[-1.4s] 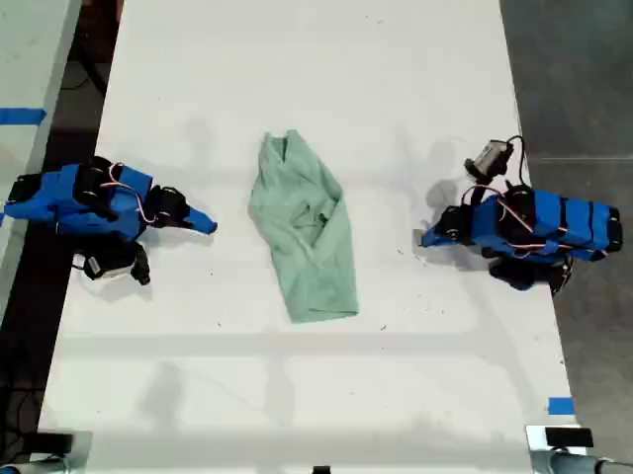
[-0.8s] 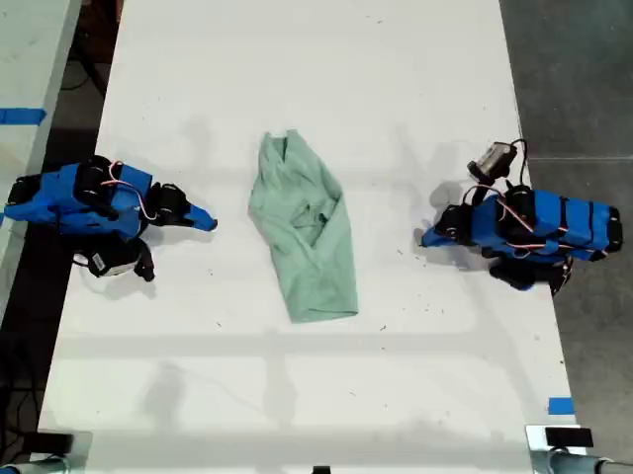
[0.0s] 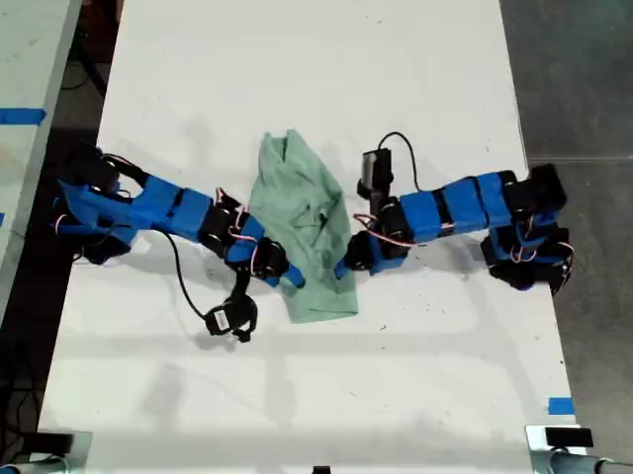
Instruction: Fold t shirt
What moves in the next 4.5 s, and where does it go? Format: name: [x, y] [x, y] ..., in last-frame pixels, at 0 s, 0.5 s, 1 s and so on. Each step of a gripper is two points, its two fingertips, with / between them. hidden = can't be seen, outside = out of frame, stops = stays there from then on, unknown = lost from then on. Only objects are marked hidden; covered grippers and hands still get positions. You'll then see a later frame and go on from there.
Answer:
green t-shirt: [306, 229] [306, 231] [306, 233] [299, 228] [292, 219] [288, 215] stops
robot's left gripper: [285, 284]/[298, 285] [296, 305]/[299, 305] [295, 307]/[296, 307] [275, 315]/[276, 316] [272, 220]/[273, 219] [237, 159]/[251, 152] [202, 142]/[202, 142] [208, 234]/[208, 234] [210, 241]/[210, 241] [211, 245]/[215, 243]
robot's right gripper: [373, 268]/[350, 267] [370, 280]/[346, 281] [357, 292]/[356, 292] [336, 295]/[335, 295] [314, 202]/[313, 202] [339, 161]/[309, 151] [395, 162]/[392, 161] [423, 238]/[421, 237] [431, 254]/[424, 253] [434, 273]/[427, 277]

